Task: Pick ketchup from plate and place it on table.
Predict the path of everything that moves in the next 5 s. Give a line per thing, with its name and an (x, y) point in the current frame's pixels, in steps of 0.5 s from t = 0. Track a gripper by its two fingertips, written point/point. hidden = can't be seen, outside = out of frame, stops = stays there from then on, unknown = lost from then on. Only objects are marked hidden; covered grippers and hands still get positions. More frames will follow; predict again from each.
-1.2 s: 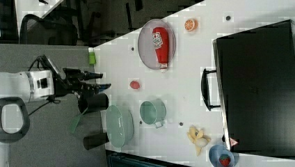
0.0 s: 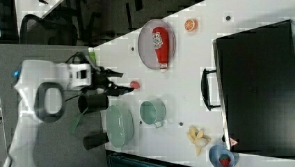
red ketchup bottle: (161, 48) (161, 48) (161, 48) (161, 47) (161, 45) (160, 43) (155, 44) (143, 50) (150, 64) (163, 80) (171, 88)
black robot gripper: (123, 75)/(134, 89) (136, 71)/(149, 81) (141, 61)/(155, 65) (149, 56)/(161, 57) (153, 51)/(164, 52) (156, 47)/(167, 47) (150, 48)/(161, 48) (137, 55)/(147, 56) (144, 69)/(155, 71) (157, 87)/(168, 89) (158, 92)/(170, 95)

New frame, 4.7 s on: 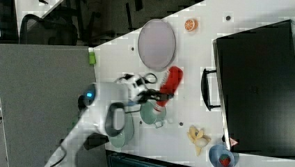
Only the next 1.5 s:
red ketchup bottle: (169, 87) (173, 88) (176, 90) (179, 91)
black robot gripper: (163, 94)/(173, 96) (155, 90)/(167, 94) (147, 86)/(161, 93) (141, 83)/(155, 91)

